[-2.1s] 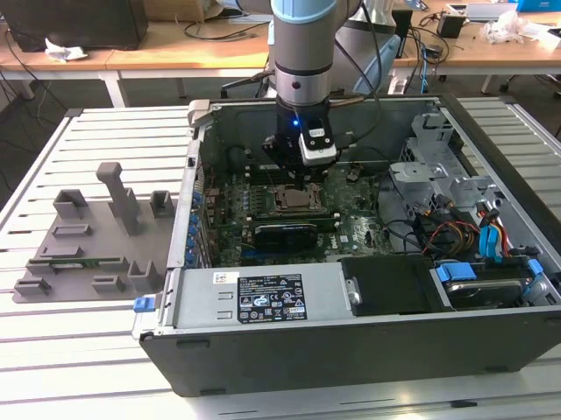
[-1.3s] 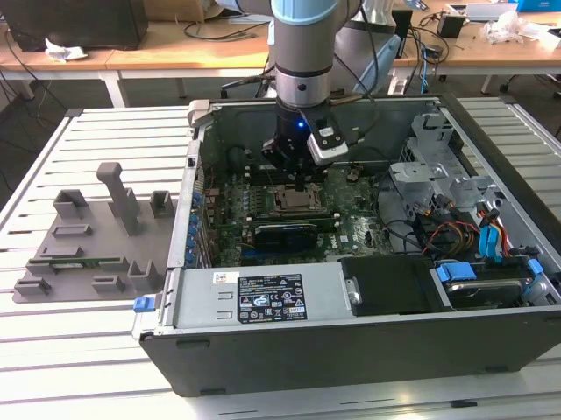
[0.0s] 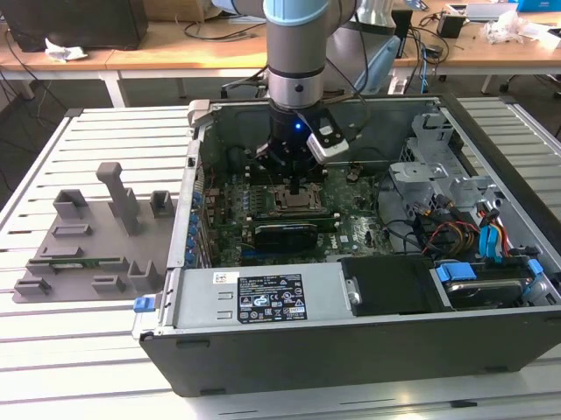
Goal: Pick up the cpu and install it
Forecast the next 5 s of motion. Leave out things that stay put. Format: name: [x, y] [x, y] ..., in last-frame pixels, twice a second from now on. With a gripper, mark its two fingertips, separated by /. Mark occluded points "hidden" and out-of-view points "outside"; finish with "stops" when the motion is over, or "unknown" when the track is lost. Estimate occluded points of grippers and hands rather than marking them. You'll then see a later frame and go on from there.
gripper: [294, 195]/[293, 195] [289, 197]/[288, 197] [283, 199]/[283, 199] [282, 201]/[281, 201] [282, 201]/[282, 201] [285, 201]/[285, 201] [290, 201]/[289, 201] [292, 201]/[291, 201] [294, 201]/[293, 201] stops

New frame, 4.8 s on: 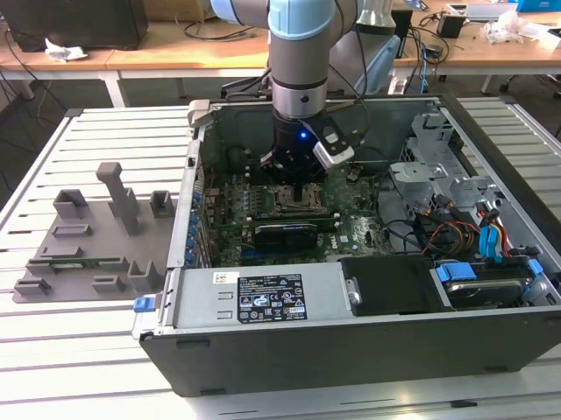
gripper: [297, 200]/[297, 200] [297, 198]/[297, 199] [296, 198]/[295, 198] [287, 199]/[287, 199] [282, 200]/[282, 200] [282, 201]/[282, 201] [282, 200]/[282, 200] [284, 200]/[284, 200] [285, 200]/[285, 200] [285, 196]/[285, 196] [285, 192]/[285, 192]

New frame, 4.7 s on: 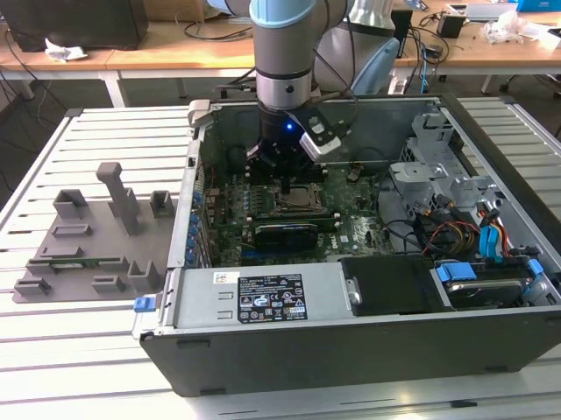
gripper: [285, 194]/[285, 194] [285, 192]/[285, 192] [287, 192]/[286, 192] [297, 192]/[297, 192] [299, 190]/[299, 190] [299, 184]/[299, 184] [299, 184]/[299, 184] [299, 183]/[299, 183] [299, 183]/[299, 183] [297, 183]/[297, 183] [293, 184]/[293, 184]

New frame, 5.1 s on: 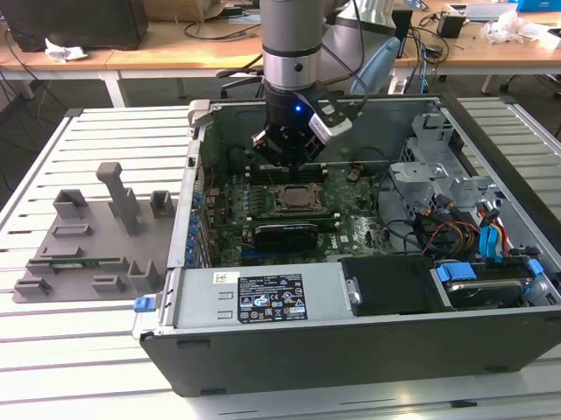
gripper: [292, 184]/[292, 184] [289, 184]/[289, 184] [283, 184]/[283, 184] [274, 185]/[274, 185] [265, 185]/[264, 185] [261, 183]/[261, 183] [261, 179]/[261, 179] [260, 175]/[260, 176] [257, 171]/[257, 171] [255, 170]/[254, 170] [254, 166]/[254, 166]

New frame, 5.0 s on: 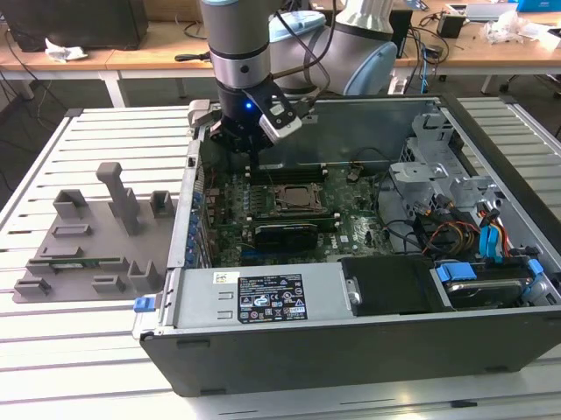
thin metal socket lever: [270, 178] [270, 178] [279, 176] [291, 178] stops
gripper: [254, 166]/[254, 166] [259, 166]/[259, 166] [269, 165]/[269, 166] [283, 165]/[283, 165] [284, 165]/[283, 165] [284, 169]/[283, 170] [284, 173]/[283, 173] [284, 176]/[283, 176] [284, 178]/[283, 178] stops

